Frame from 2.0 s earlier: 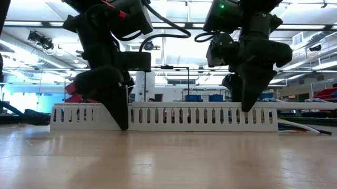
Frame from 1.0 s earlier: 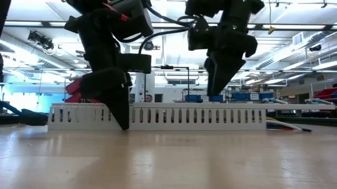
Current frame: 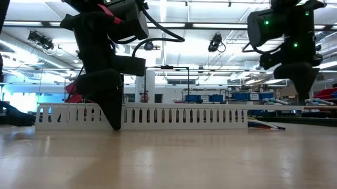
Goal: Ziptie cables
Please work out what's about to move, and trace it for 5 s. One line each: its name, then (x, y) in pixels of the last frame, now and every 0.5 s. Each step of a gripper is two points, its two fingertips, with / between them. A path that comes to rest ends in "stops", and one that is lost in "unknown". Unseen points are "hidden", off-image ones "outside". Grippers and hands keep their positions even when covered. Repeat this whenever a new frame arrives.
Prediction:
white slotted cable duct: (142, 117) (139, 117) (136, 117) (132, 117) (131, 117) (170, 107) (201, 112) (205, 119) stops
long white duct cover: (214, 106) (212, 106) (209, 106) (205, 105) (204, 106) (242, 102) (278, 103) (284, 105) stops
multicolored cable bundle with black end: (147, 118) (143, 118) (140, 118) (135, 118) (134, 117) (178, 109) (213, 114) (217, 120) stops
robot's left gripper: (115, 127)/(113, 133) (116, 128)/(113, 134) (114, 128)/(111, 134) (111, 129)/(108, 135) (112, 128)/(109, 135) (136, 124)/(141, 126) (164, 107)/(164, 107) (143, 111)/(135, 119) (144, 115)/(138, 122) (148, 113)/(144, 119) (154, 119)/(150, 125)
robot's right gripper: (303, 98)/(303, 98) (308, 107)/(308, 107) (312, 99)/(312, 98) (279, 104)/(279, 104) (275, 101)/(276, 100) (215, 67)/(215, 68) (218, 62)/(215, 66) (212, 46)/(199, 56) (187, 90)/(181, 92) (186, 98)/(184, 98) (190, 104)/(190, 104)

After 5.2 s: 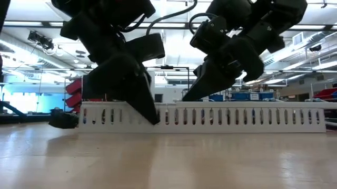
robot's left gripper: (158, 117)/(156, 122) (159, 117)/(157, 121) (159, 121)/(159, 126) (161, 122)/(160, 128) (163, 122)/(162, 127) (163, 120)/(163, 128) (168, 115)/(171, 121) (169, 115)/(171, 121) (169, 115)/(170, 120) (168, 116)/(169, 121) (166, 117)/(167, 123)
robot's right gripper: (188, 107)/(188, 107) (182, 108)/(182, 108) (187, 94)/(187, 94) (188, 109)/(188, 109) (181, 99)/(181, 99) (187, 96)/(187, 96) (189, 98)/(189, 98) (196, 102)/(196, 102) (177, 102)/(177, 102) (212, 88)/(212, 88) (182, 113)/(182, 113)

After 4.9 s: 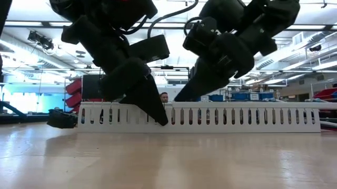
white slotted cable duct: (199, 118) (201, 118) (201, 118) (201, 118) (201, 118) (201, 118) (197, 118) (193, 118) stops
long white duct cover: (280, 105) (281, 105) (281, 105) (281, 105) (282, 105) (281, 105) (276, 105) (271, 105) stops
multicolored cable bundle with black end: (210, 120) (212, 120) (212, 120) (212, 120) (213, 120) (212, 120) (208, 120) (204, 120) stops
robot's right gripper: (186, 119)/(186, 119) (203, 81)/(196, 84) (229, 106)/(216, 107) (243, 108)/(228, 111) (241, 108)/(228, 111) (235, 108)/(225, 111) (226, 108)/(217, 111) (228, 109)/(218, 111) (230, 110)/(220, 112) (237, 112)/(226, 115) (236, 112)/(226, 115)

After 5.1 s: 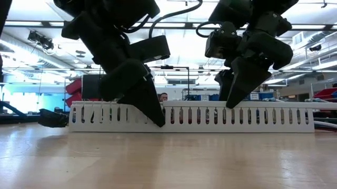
long white duct cover: (269, 105) (271, 105) (271, 105) (270, 104) (270, 103) (268, 104) (266, 105) (266, 105) (261, 105) (257, 106) (257, 106)
robot's left gripper: (163, 116)/(163, 122) (161, 116)/(161, 121) (159, 118)/(158, 122) (160, 118)/(159, 121) (160, 117)/(160, 120) (162, 117)/(162, 120) (160, 117)/(160, 121) (160, 118)/(160, 121) (157, 119)/(157, 123) (151, 114)/(148, 117) (137, 127)/(133, 126)
robot's right gripper: (236, 112)/(226, 115) (237, 113)/(226, 116) (236, 113)/(226, 116) (236, 113)/(226, 116) (228, 107)/(218, 112) (220, 105)/(209, 110) (197, 91)/(189, 97) (212, 102)/(212, 102) (196, 115)/(196, 115) (198, 117)/(198, 117) (202, 118)/(202, 118)

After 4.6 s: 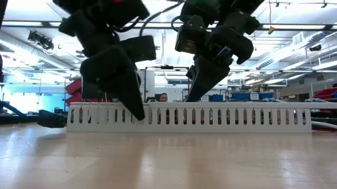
long white duct cover: (257, 106) (257, 106) (253, 105) (250, 105) (247, 105) (247, 105) (245, 105) (245, 105) (244, 105) (242, 104) (240, 104)
robot's left gripper: (147, 116)/(143, 118) (136, 127)/(132, 126) (136, 127)/(131, 126) (138, 126)/(134, 125) (137, 125)/(131, 123) (119, 120)/(108, 119) (115, 121)/(104, 119) (125, 119)/(116, 117) (124, 120)/(117, 120) (125, 120)/(119, 118) (123, 121)/(115, 120)
robot's right gripper: (200, 117)/(200, 117) (202, 118)/(202, 118) (200, 84)/(200, 84) (199, 117)/(199, 117) (194, 121)/(194, 121) (195, 121)/(195, 121) (193, 120)/(193, 120) (193, 119)/(193, 119) (183, 106)/(183, 106) (190, 94)/(190, 94) (173, 120)/(173, 120)

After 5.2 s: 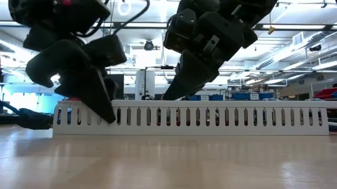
white slotted cable duct: (191, 119) (189, 118) (188, 117) (187, 116) (183, 117) (176, 118) (166, 118) (165, 117) (162, 117) (159, 117) (158, 117)
long white duct cover: (240, 104) (238, 103) (236, 102) (232, 102) (220, 104) (208, 105) (196, 105) (194, 106) (191, 106) (188, 106) (187, 106)
multicolored cable bundle with black end: (201, 121) (200, 120) (199, 118) (197, 118) (192, 119) (184, 120) (168, 119) (168, 119) (165, 119) stops
robot's left gripper: (124, 122)/(114, 120) (109, 131)/(94, 124) (102, 129)/(87, 124) (111, 122)/(101, 118) (109, 125)/(100, 121) (110, 123)/(98, 120) (95, 122)/(77, 113) (84, 114)/(68, 114) (92, 119)/(83, 122) stops
robot's right gripper: (177, 123)/(177, 123) (177, 123)/(177, 123) (174, 120)/(174, 120) (157, 74)/(157, 74) (180, 114)/(180, 114) (165, 116)/(165, 116) (168, 119)/(168, 119) (162, 116)/(162, 116) (154, 110)/(154, 110) (145, 82)/(145, 82) (150, 109)/(150, 109)

